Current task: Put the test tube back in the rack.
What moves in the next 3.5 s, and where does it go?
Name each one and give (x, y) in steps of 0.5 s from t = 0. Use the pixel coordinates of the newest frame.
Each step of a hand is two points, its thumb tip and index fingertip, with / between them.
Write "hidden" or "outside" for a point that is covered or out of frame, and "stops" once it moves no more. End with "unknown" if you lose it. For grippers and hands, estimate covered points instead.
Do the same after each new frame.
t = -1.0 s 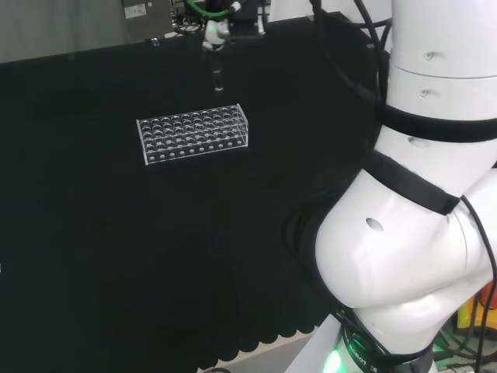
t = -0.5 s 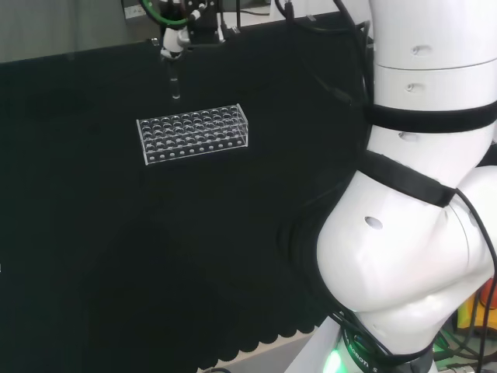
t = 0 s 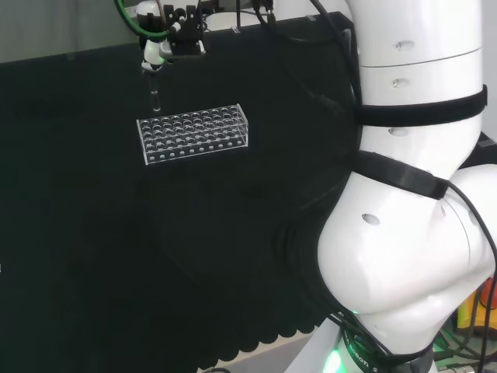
clear test tube: (154, 89) (150, 99) (156, 107) (157, 112) (155, 118) (154, 123) (155, 128) (157, 134)
robot hand: (150, 73)/(154, 69) (146, 82)/(150, 78) (154, 90)/(157, 85) (156, 95)/(158, 91) (152, 101)/(155, 97) (150, 106)/(153, 101) (151, 111)/(154, 106) (152, 117)/(155, 112)

